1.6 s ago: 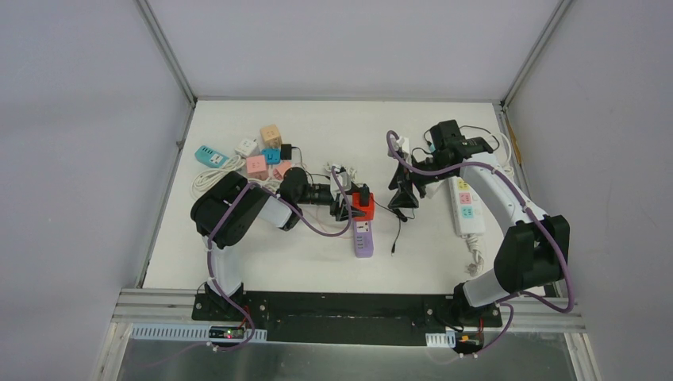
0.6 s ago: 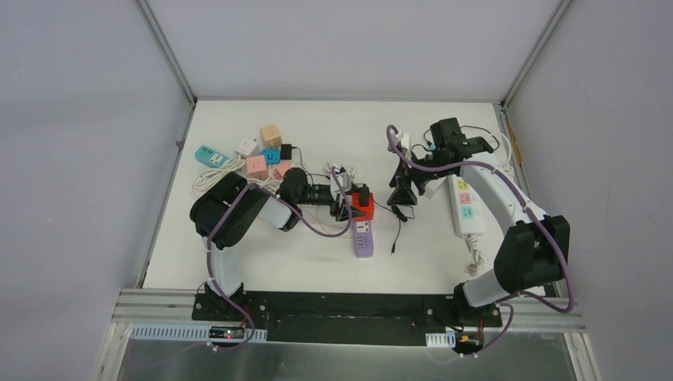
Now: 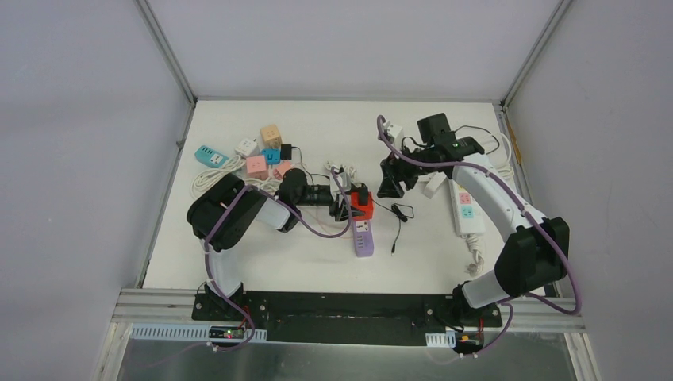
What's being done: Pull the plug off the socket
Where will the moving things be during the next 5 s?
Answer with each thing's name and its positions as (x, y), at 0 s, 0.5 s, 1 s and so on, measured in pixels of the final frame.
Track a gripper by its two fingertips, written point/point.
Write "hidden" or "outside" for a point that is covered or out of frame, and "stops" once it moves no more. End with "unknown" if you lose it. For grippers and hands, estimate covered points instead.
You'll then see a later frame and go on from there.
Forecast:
robot's right gripper: (379, 195)/(386, 182) (357, 186)/(371, 179) stops

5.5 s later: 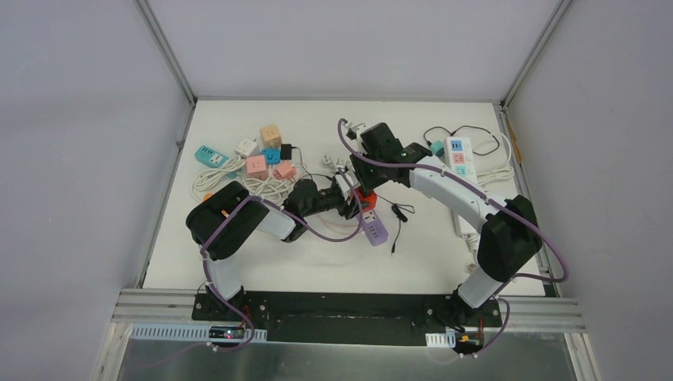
black plug adapter: (367, 192) (367, 192) (368, 192) (369, 192) (367, 192) (370, 192) (370, 192) (370, 192) (369, 190) (371, 183) (392, 170)
robot's right gripper: (361, 184)/(368, 181) (359, 185)/(365, 182) (362, 186)/(369, 183) (365, 185)/(371, 182) (360, 186)/(367, 183) (365, 187)/(371, 184) (366, 186)/(373, 183) (361, 187)/(368, 183) (366, 185)/(373, 182) (360, 185)/(366, 182) (395, 162)/(402, 161)

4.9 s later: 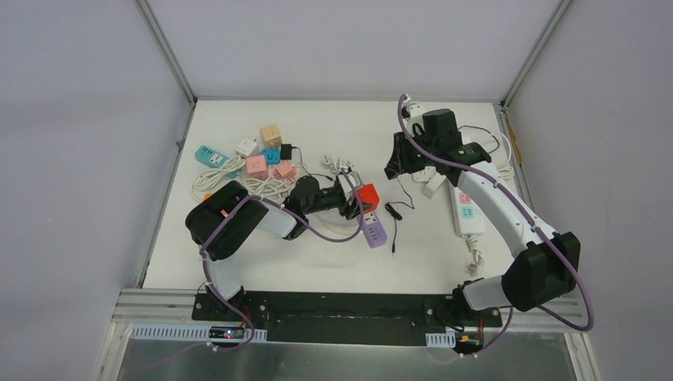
black plug adapter: (392, 170) hidden hidden hidden hidden hidden hidden (422, 154) stops
red cube socket adapter: (367, 198) (365, 198) (364, 198) (364, 198) (364, 198) (363, 199) (362, 201) (362, 201) (363, 202) (365, 204) (378, 215)
purple power strip: (371, 222) (370, 222) (370, 222) (370, 222) (371, 222) (371, 223) (370, 223) (370, 223) (371, 223) (375, 222) (391, 228)
robot's left gripper: (367, 182)/(372, 198) (366, 181)/(373, 202) (363, 182)/(372, 207) (364, 183)/(373, 209) (362, 186)/(371, 213) (355, 185)/(367, 209) (324, 192)/(344, 206) (303, 204)/(327, 208) (303, 203)/(327, 206) (314, 200)/(337, 207) (336, 192)/(351, 213)
robot's right gripper: (390, 165)/(396, 163) (414, 157)/(421, 155) (418, 157)/(430, 152) (411, 161)/(433, 152) (398, 157)/(417, 142) (385, 184)/(399, 166) (368, 189)/(386, 173) (355, 197)/(377, 182) (348, 205)/(370, 190) (354, 204)/(368, 192) (375, 217)/(381, 203)

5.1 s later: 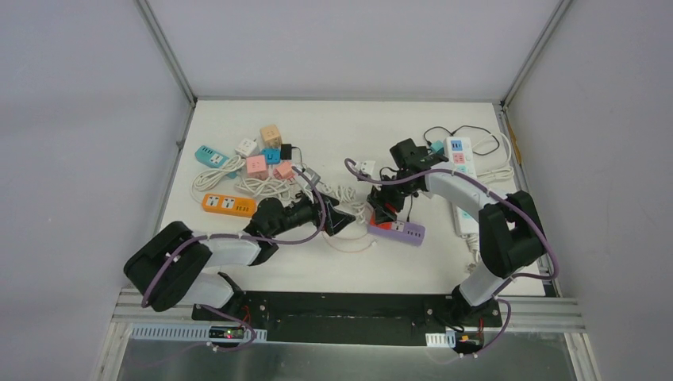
robot's left gripper: (341, 195)/(355, 216) (360, 207)/(368, 237) (362, 210)/(367, 241) (378, 197)/(378, 230) (390, 200)/(383, 230) (396, 207)/(389, 236) (399, 214)/(396, 231) (396, 215)/(394, 233) (394, 214)/(392, 232) stops
robot's right gripper: (376, 222)/(379, 207) (381, 230)/(381, 214) (382, 242)/(382, 216) (407, 231)/(408, 200) (416, 240)/(420, 212) (418, 243)/(419, 215) (419, 245)/(420, 217) (418, 247)/(418, 219) (417, 248)/(417, 220) (410, 249)/(408, 222) (407, 244)/(406, 229)

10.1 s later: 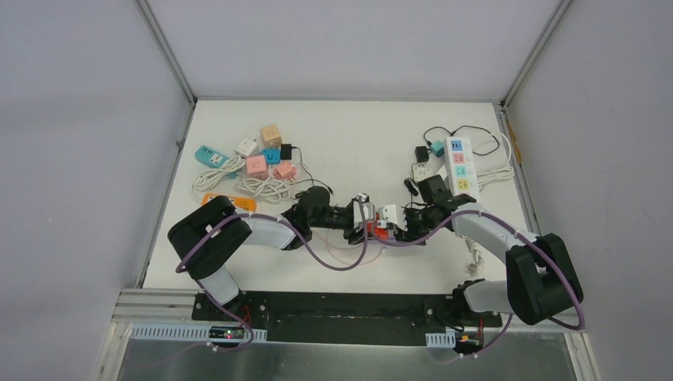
red cube socket adapter: (377, 225) (375, 222) (369, 216) (363, 211) (356, 205) (346, 193) (333, 176) (322, 166) (316, 168) stops
robot's left gripper: (382, 216)/(383, 233) (379, 213)/(379, 230) (377, 210)/(379, 227) (370, 208)/(372, 225) (360, 197)/(365, 212) (347, 181)/(356, 193) (331, 163)/(343, 169) (320, 154)/(335, 156) (313, 158)/(328, 159) (305, 154)/(328, 157) (301, 152)/(327, 156)
robot's right gripper: (403, 241)/(401, 226) (401, 241)/(399, 226) (405, 240)/(404, 225) (406, 240)/(405, 226) (405, 243)/(405, 214) (411, 238)/(413, 208) stops

